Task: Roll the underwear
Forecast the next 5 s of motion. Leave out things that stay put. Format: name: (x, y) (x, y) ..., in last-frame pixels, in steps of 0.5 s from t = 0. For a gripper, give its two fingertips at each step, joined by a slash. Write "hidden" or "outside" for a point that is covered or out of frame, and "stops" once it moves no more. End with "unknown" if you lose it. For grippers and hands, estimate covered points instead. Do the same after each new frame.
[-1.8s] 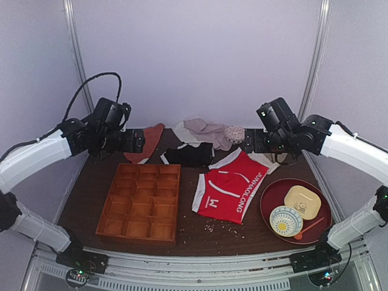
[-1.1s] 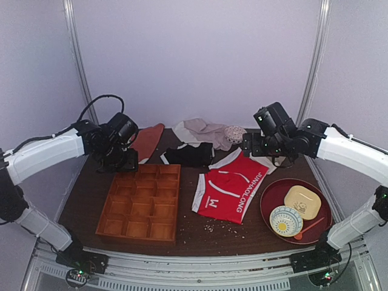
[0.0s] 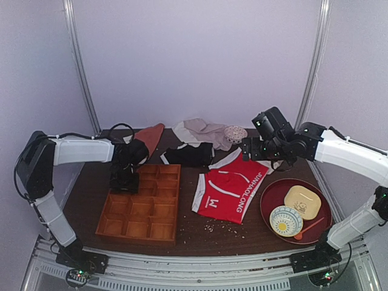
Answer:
orange wooden compartment tray: (141, 202) (132, 198) (121, 194) (117, 194) (116, 193) (116, 193) (112, 195) (105, 196) stops
left gripper: (131, 192)/(122, 193) (123, 192)/(116, 190) (114, 185)/(108, 183) (114, 172)/(107, 170) (137, 173)/(130, 173) (161, 184)/(150, 186) (162, 196)/(148, 197) (154, 202)/(139, 202) (175, 202)/(161, 204) (204, 203)/(192, 208) (198, 202)/(190, 209)
right gripper: (244, 149)/(245, 159) (241, 150)/(242, 160) (226, 160)/(229, 170) (223, 161)/(226, 172) (226, 160)/(230, 170) (231, 160)/(235, 171) (233, 162)/(237, 173) (234, 163)/(237, 174) (241, 167)/(245, 178) (249, 169)/(254, 180) (251, 174)/(256, 185)

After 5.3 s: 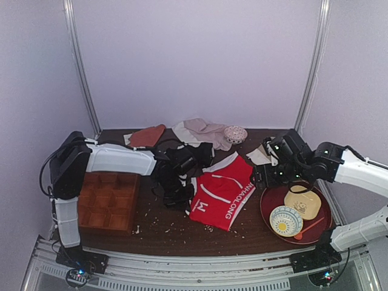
red underwear with white trim: (221, 192) (210, 197) (208, 198) (208, 199) (207, 199) (204, 202) (202, 204) (204, 202) (204, 198) (206, 195) (210, 193)
left gripper: (192, 201)/(187, 210) (178, 202)/(174, 212) (173, 205)/(169, 214) (171, 206)/(168, 215) (171, 206)/(167, 215) (165, 205)/(162, 213) (171, 199)/(168, 204) (189, 187)/(186, 190) (200, 177)/(197, 179) (210, 170)/(207, 171) (218, 168)/(215, 170)
right gripper: (252, 178)/(257, 188) (228, 198)/(236, 209) (205, 232)/(219, 245) (196, 245)/(212, 257) (194, 247)/(210, 258) (193, 244)/(205, 255) (197, 238)/(205, 247) (209, 226)/(215, 233) (220, 214)/(225, 221) (230, 205)/(233, 210) (235, 201)/(237, 207)

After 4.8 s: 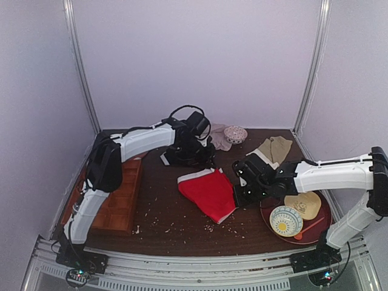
red underwear with white trim: (210, 193) (212, 193) (213, 192) (215, 192) (216, 192) (217, 192) (218, 192) (221, 193) (222, 193) stops
left gripper: (217, 168)/(214, 170) (219, 169)/(216, 171) (220, 169)/(217, 171) (222, 168)/(219, 170) (225, 168)/(221, 170) (223, 163)/(217, 167) (220, 158)/(212, 165) (214, 183)/(205, 187) (216, 197)/(207, 200) (217, 205)/(209, 208) (220, 209)/(213, 211)
right gripper: (235, 201)/(237, 207) (236, 201)/(238, 206) (237, 202)/(239, 206) (239, 201)/(242, 206) (242, 201)/(244, 206) (243, 200)/(245, 206) (244, 199)/(247, 206) (246, 190)/(249, 198) (249, 189)/(252, 196) (251, 191)/(254, 198) (253, 193)/(256, 200)

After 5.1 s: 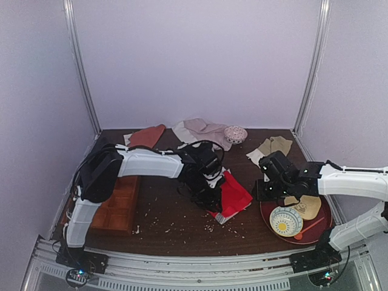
left gripper: (221, 210)/(214, 212) (220, 205)/(212, 207) (222, 206)/(214, 208) (222, 208)/(215, 210) (222, 209)/(215, 211) (223, 209)/(215, 211) (222, 207)/(214, 209) (215, 194)/(207, 197) (210, 184)/(200, 188) (209, 186)/(200, 190) (209, 188)/(200, 191)
right gripper: (253, 193)/(256, 201) (251, 195)/(254, 203) (245, 196)/(249, 202) (243, 193)/(247, 199) (244, 192)/(247, 198) (245, 192)/(248, 197) (246, 192)/(249, 198) (243, 189)/(247, 194) (231, 172)/(235, 178) (228, 173)/(232, 178) (231, 173)/(235, 178)

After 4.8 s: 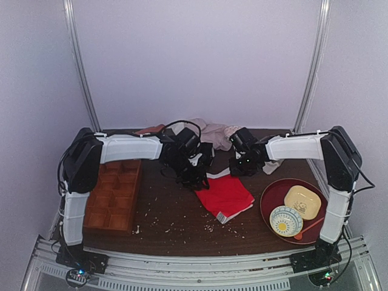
red underwear with white trim: (224, 194) (225, 194) (225, 193) (224, 193) (223, 193) (222, 193) (222, 193) (222, 192) (222, 191) (205, 192) (176, 198)
left gripper: (209, 187)/(200, 190) (208, 189)/(199, 193) (201, 188)/(192, 192) (200, 184)/(190, 189) (201, 184)/(191, 188) (199, 185)/(192, 188) (200, 184)/(193, 187) (200, 184)/(194, 187) (200, 184)/(196, 187) (185, 179)/(181, 183) (162, 176)/(159, 179)
right gripper: (230, 172)/(235, 177) (233, 174)/(237, 179) (233, 177)/(238, 183) (230, 188)/(236, 197) (225, 198)/(232, 208) (215, 214)/(223, 224) (212, 219)/(222, 229) (214, 221)/(223, 230) (215, 221)/(222, 229) (205, 217)/(212, 225) (187, 219)/(193, 227)

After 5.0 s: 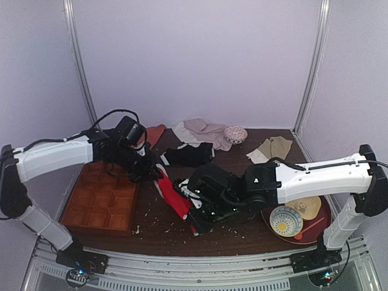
red underwear with white trim: (177, 197) (155, 213) (184, 202) (195, 192) (180, 190) (162, 202) (178, 204) (189, 200) stops
left gripper: (163, 176)/(159, 179) (146, 183)/(142, 186) (185, 169)/(181, 171) (196, 164)/(190, 166) (173, 160)/(169, 163) (158, 167)/(153, 170) (184, 176)/(179, 176) (194, 169)/(183, 174) (174, 166)/(163, 173) (172, 186)/(157, 192) (171, 196)/(154, 199)
right gripper: (187, 219)/(193, 226) (175, 231)/(179, 236) (207, 210)/(211, 216) (216, 199)/(219, 204) (187, 207)/(190, 211) (179, 217)/(181, 221) (202, 212)/(205, 216) (216, 199)/(222, 207) (212, 190)/(219, 197) (214, 203)/(218, 209) (213, 207)/(217, 213)

